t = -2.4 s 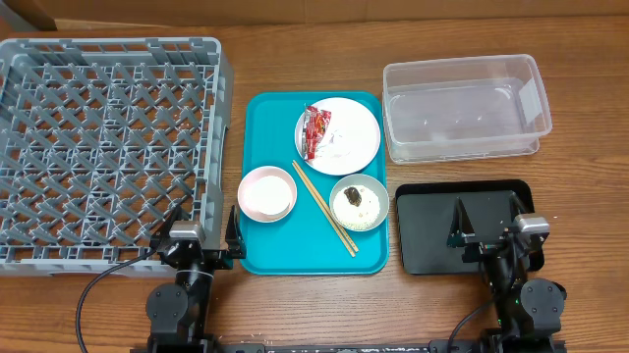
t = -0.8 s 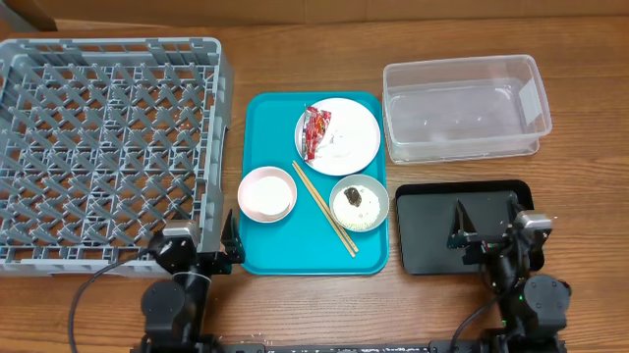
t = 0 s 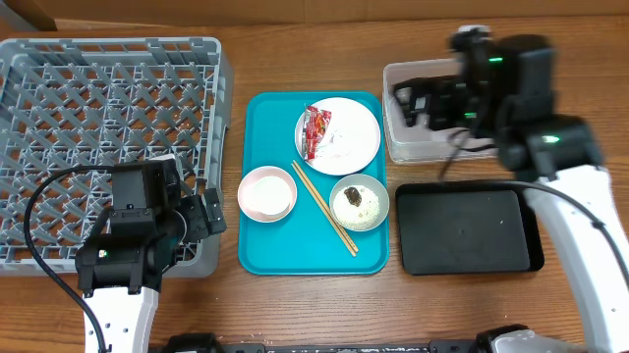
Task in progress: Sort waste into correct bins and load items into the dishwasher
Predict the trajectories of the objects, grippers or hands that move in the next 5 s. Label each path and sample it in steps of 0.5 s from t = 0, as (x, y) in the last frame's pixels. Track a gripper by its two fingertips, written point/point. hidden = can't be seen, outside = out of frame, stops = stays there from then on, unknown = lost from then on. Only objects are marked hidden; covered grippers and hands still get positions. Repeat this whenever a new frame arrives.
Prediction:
crumpled white napkin: (335, 143) (335, 143) hidden (433, 129) (433, 129) (433, 129) (433, 129) (433, 129) (433, 129) hidden (433, 129)
red wrapper: (316, 130) (316, 130) (316, 132) (316, 132) (316, 132) hidden (407, 51) (434, 101) (432, 117) hidden (429, 118)
robot's right gripper: (388, 92)/(434, 85) (323, 134)/(357, 128) (375, 92)/(375, 92) (401, 78)/(426, 82) (314, 117)/(340, 115) (306, 145)/(315, 145) (371, 98)/(371, 98) (445, 108)/(446, 108) (439, 97)/(468, 115) (374, 152)/(410, 151) (330, 189)/(354, 183)

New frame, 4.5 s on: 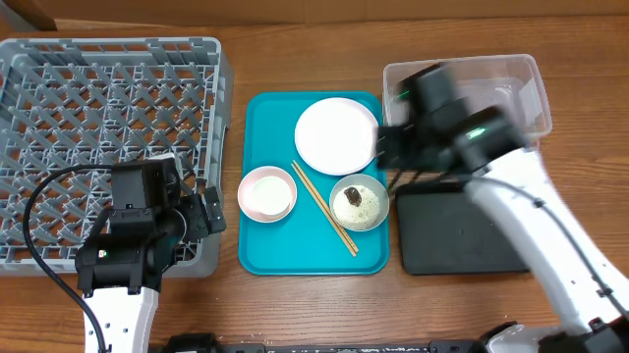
grey bowl: (359, 202) (359, 202) (359, 201) (359, 200) (359, 199) (359, 197) (358, 195) (364, 199) (429, 193) (455, 208) (464, 199)
white rice: (357, 207) (357, 207) hidden hidden hidden hidden hidden (363, 203) (429, 197) (466, 216) (474, 235)
brown food scrap: (353, 196) hidden hidden hidden hidden hidden hidden hidden hidden hidden (489, 224)
robot's right gripper: (374, 152)/(410, 151) (330, 189)/(354, 183) (321, 193)/(342, 190) (327, 198)/(336, 197) (328, 199)/(343, 198) (321, 191)/(342, 189) (330, 195)/(332, 195) (344, 196)/(345, 196) (411, 176)/(411, 176) (454, 191)/(454, 191) (478, 182)/(478, 182)

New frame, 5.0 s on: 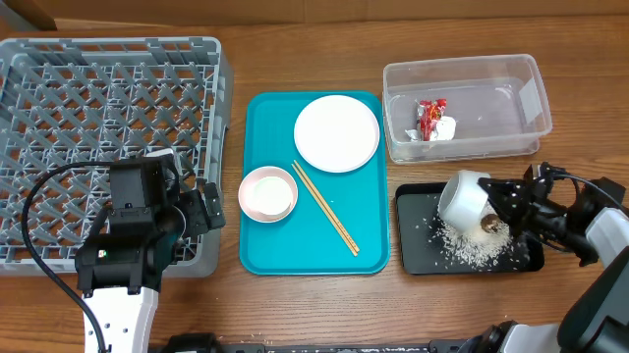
grey bowl: (464, 199) (464, 199) (464, 197) (459, 194) (442, 180) (400, 163) (358, 146) (336, 142) stops
white cup: (269, 195) (269, 195) (269, 195) (269, 195) (269, 195) (269, 195) (269, 195) (269, 195) (272, 195) (292, 184) (334, 125)
robot's left gripper: (160, 211)/(213, 197) (160, 211)/(213, 197) (160, 211)/(213, 197) (160, 211)/(213, 197) (160, 211)/(213, 197) (160, 211)/(213, 197) (160, 211)/(213, 197) (160, 211)/(213, 197) (160, 211)/(213, 197) (165, 208)/(217, 195) (264, 141)/(299, 150)
robot's right gripper: (478, 182)/(478, 182) (481, 179)/(481, 180) (480, 180)/(480, 180) (468, 185)/(468, 185) (431, 166)/(431, 166) (325, 137)/(325, 137) (318, 160)/(324, 154) (292, 154)/(313, 140) (290, 194)/(297, 190) (312, 176)/(312, 176) (366, 126)/(366, 126)

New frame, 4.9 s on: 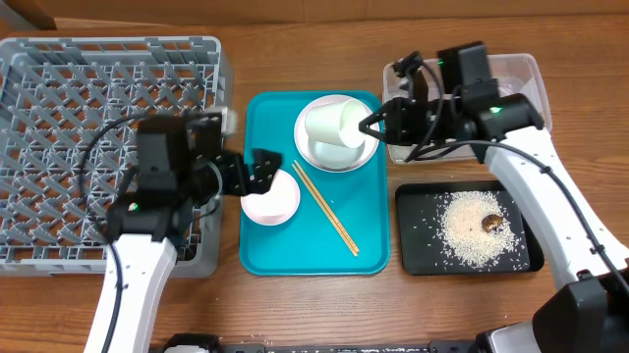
white cup: (336, 124) (325, 129) (316, 138) (264, 147) (189, 170) (133, 202) (149, 212) hidden (152, 211) hidden hidden
pink bowl: (270, 197) (270, 197) (270, 197) (270, 197) (270, 197) (270, 197) (270, 197) (270, 197) (270, 197) (240, 152) (210, 143)
robot's left gripper: (234, 158)/(276, 158) (305, 124)/(324, 155) (323, 132)/(332, 159) (296, 136)/(308, 146) (153, 194)/(175, 182) (120, 214)/(141, 197) (132, 227)/(168, 194) (200, 167)/(245, 158) (281, 198)/(305, 205) (284, 163)/(284, 163) (177, 105)/(177, 105)
robot's right gripper: (361, 127)/(362, 128) (353, 134)/(353, 134) (340, 145)/(340, 145) (349, 149)/(358, 153) (439, 147)/(458, 152) (459, 146)/(479, 152) stops

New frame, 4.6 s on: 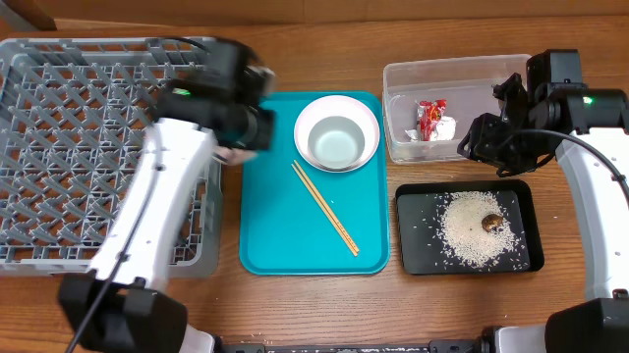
grey bowl: (336, 142) (336, 142) (336, 142) (336, 142) (304, 123) (271, 104) (239, 84) (196, 89) (153, 94) (145, 94) (145, 94)
pink bowl: (232, 140) (204, 144) (177, 147) (149, 151) stops
white plate: (336, 133) (336, 133) (336, 133) (336, 133) (334, 137) (331, 141) stops
robot's left gripper: (263, 137)/(263, 137) (178, 108)/(178, 108) (160, 125)/(161, 122) (155, 137)/(175, 120) (328, 130)/(364, 156) (338, 167)/(338, 167) (263, 88)/(263, 88) (181, 77)/(182, 76) (134, 109)/(133, 87) (159, 91)/(198, 85) (289, 174)/(329, 199)
robot's right gripper: (459, 151)/(479, 157) (459, 151)/(479, 157) (459, 151)/(479, 157) (465, 154)/(490, 161) (465, 154)/(502, 163) (465, 156)/(502, 165) (465, 156)/(502, 165) (465, 157)/(502, 166) (466, 158)/(502, 167) (465, 160)/(502, 169) (474, 159)/(514, 171)

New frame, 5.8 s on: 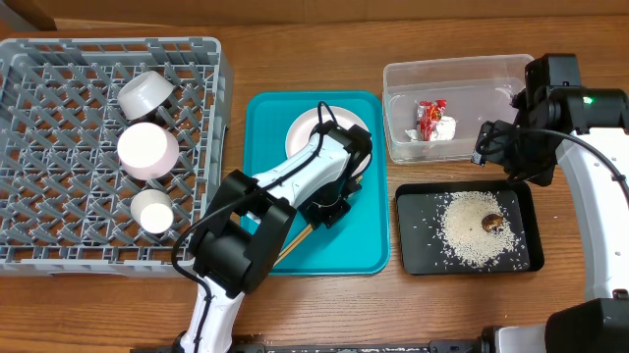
white plate: (328, 145) (328, 145) (328, 145) (328, 145) (328, 145) (328, 145) (328, 145) (328, 145) (321, 151) (278, 132) (223, 94)
wooden chopstick: (316, 220) (352, 229) (352, 229) (352, 229) (306, 198) (230, 147) (200, 136) (198, 143) stops
wooden chopstick: (313, 228) (411, 307) (413, 337) stops
robot's left gripper: (313, 222)/(315, 224) (317, 199)/(322, 203) (329, 190)/(353, 208) (348, 212)/(368, 232) (350, 231)/(351, 232) (262, 131)/(263, 131) (178, 131)/(203, 130) (287, 112)/(318, 125) (346, 175)/(360, 187) (343, 159)/(343, 159) (223, 96)/(223, 96)

